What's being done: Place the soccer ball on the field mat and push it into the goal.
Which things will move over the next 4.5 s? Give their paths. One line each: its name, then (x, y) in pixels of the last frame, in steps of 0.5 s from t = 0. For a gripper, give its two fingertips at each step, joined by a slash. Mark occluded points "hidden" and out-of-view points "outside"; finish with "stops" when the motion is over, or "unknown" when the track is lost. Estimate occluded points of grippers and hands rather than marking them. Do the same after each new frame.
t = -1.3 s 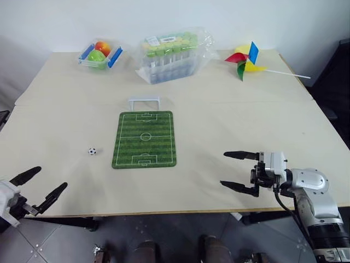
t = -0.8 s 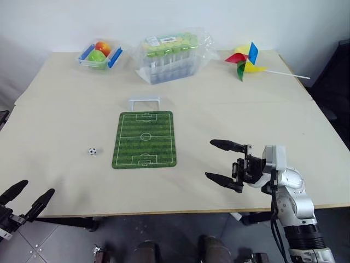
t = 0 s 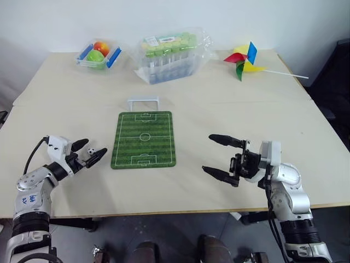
small black and white soccer ball: (92, 151) (95, 148) (145, 155) (150, 158) (149, 155) (154, 161) (154, 161) (154, 161) (155, 150) (157, 127)
left gripper: (89, 140)/(107, 149) (99, 141)/(107, 146) (153, 150)/(155, 158) (157, 153)/(159, 161) (155, 148)/(159, 163) (133, 155)/(137, 173) (132, 173)/(134, 183) (143, 179)/(144, 183) (158, 150)/(159, 153) (149, 115)/(151, 117)
right gripper: (208, 136)/(202, 167) (213, 135)/(205, 164) (224, 156)/(222, 187) (223, 157)/(220, 188) (221, 157)/(218, 188) (217, 161)/(214, 192) (217, 162)/(215, 193) (220, 164)/(218, 196) (227, 165)/(221, 195) (233, 158)/(220, 182)

